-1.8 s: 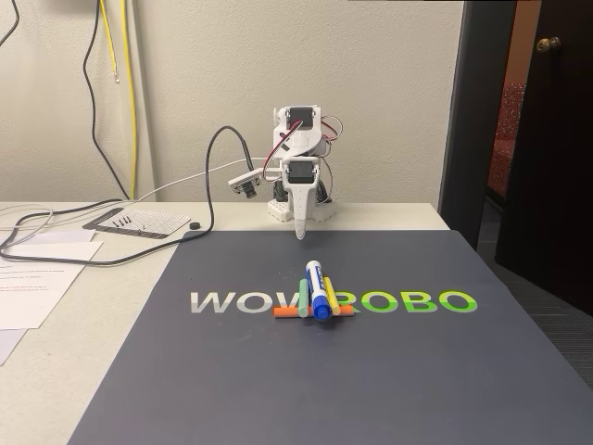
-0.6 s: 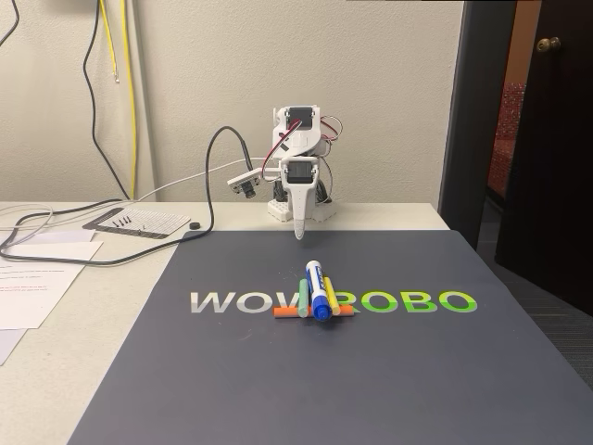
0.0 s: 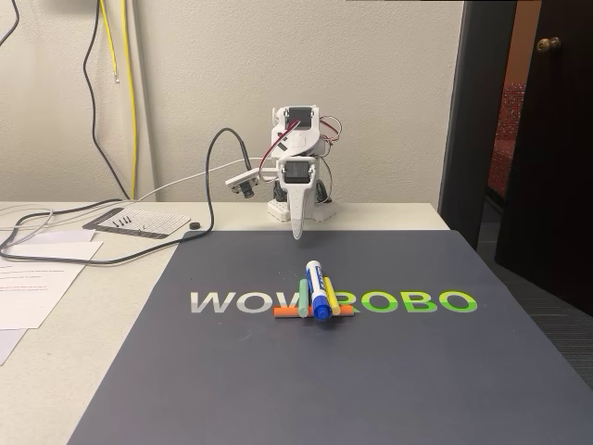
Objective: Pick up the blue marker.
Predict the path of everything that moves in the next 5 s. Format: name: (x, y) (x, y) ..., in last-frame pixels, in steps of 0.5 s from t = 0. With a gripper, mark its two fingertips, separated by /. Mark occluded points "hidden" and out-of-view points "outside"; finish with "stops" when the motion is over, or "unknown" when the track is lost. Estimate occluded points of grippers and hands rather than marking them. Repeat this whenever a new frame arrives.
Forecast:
gripper: (298, 237)/(297, 237) (298, 237)/(297, 237) (298, 237)/(298, 237) (295, 229)/(295, 229) (291, 200)/(291, 200) (278, 185)/(278, 185) (260, 181)/(260, 181) (252, 195)/(252, 195) (260, 186)/(260, 186) (273, 185)/(273, 185) (300, 193)/(303, 192)

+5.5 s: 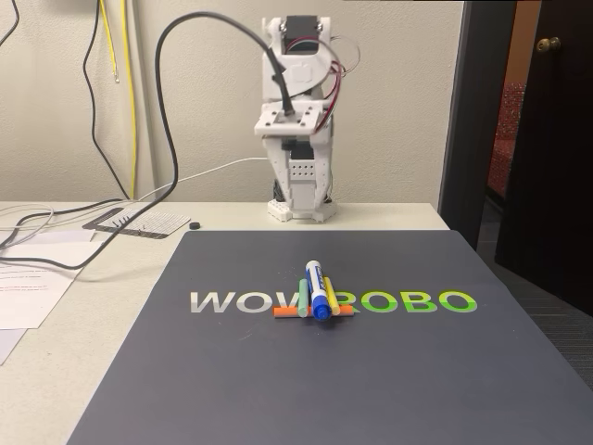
blue-capped marker: (318, 290) (318, 290) (318, 290) (318, 290) (318, 290) (318, 290) (315, 286) (313, 285) (318, 253) (325, 210) (331, 154)
gripper: (295, 210)/(311, 210) (290, 232)/(323, 232) (291, 258)/(328, 257) (294, 278)/(330, 277) (296, 285)/(333, 284) (302, 290)/(330, 289) (306, 289)/(318, 289) (306, 289)/(315, 289) (319, 270)/(328, 271) (328, 222)/(337, 222) (335, 157)/(344, 155)

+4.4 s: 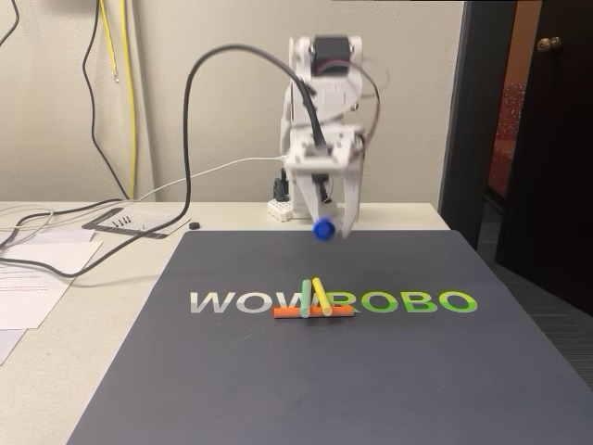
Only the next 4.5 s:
blue-capped marker: (323, 221) (329, 165) (335, 110) (335, 79) (323, 99) (304, 156) (296, 183) (293, 193) (292, 198) (292, 199)
gripper: (328, 236)/(338, 236) (334, 171)/(343, 170) (339, 121)/(346, 117) (338, 90)/(342, 84) (329, 114)/(330, 109) (308, 170)/(308, 166) (300, 198)/(300, 194) (297, 209)/(296, 205) stops

